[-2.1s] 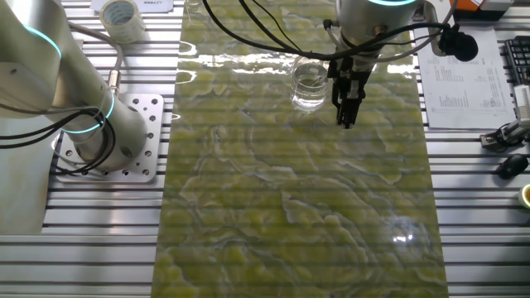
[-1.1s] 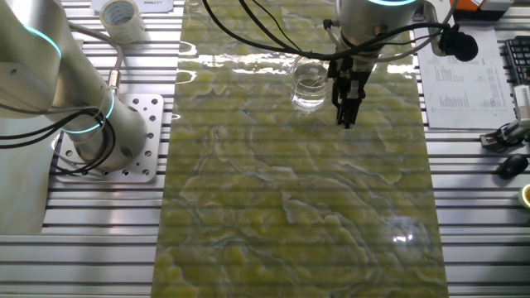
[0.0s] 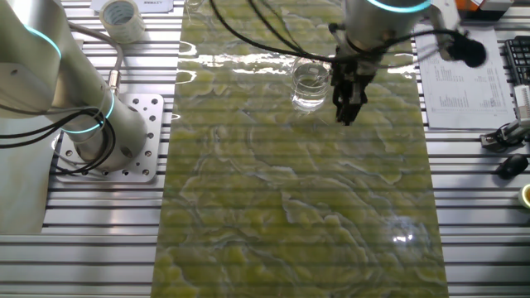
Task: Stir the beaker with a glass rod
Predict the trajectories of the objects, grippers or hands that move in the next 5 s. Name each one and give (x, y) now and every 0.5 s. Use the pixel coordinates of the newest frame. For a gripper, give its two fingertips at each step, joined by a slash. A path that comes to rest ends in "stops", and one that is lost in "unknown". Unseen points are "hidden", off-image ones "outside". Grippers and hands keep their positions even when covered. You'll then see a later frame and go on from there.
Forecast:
gripper: (335, 84)/(340, 120) (336, 96)/(338, 110) (336, 103)/(336, 103) stops

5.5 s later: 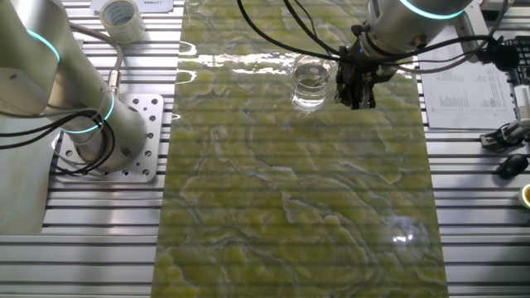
gripper: (339, 100)/(339, 100) (353, 96)/(353, 96) (368, 94)/(368, 94) (375, 90)/(375, 90) (375, 90)/(375, 90) (375, 91)/(375, 91) (377, 91)/(377, 91) (384, 87)/(384, 87) (405, 75)/(405, 75) (399, 75)/(399, 75) (397, 61)/(398, 63)

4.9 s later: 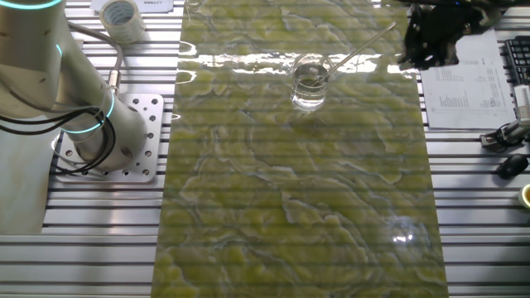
gripper: (400, 66)/(400, 66) (391, 49)/(395, 57) (382, 38)/(387, 46) (381, 34)/(386, 42) (379, 32)/(383, 40) stops

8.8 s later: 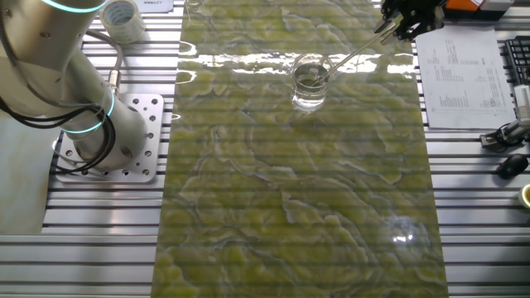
glass rod: (348, 59) (348, 58) (348, 58) (349, 57) (347, 55) (347, 53) (346, 51) stops
gripper: (376, 35)/(381, 43) (375, 35)/(380, 42) (377, 35)/(379, 38) (378, 33)/(380, 36) (377, 31)/(378, 34) (377, 27)/(379, 30) (379, 25)/(381, 27) stops

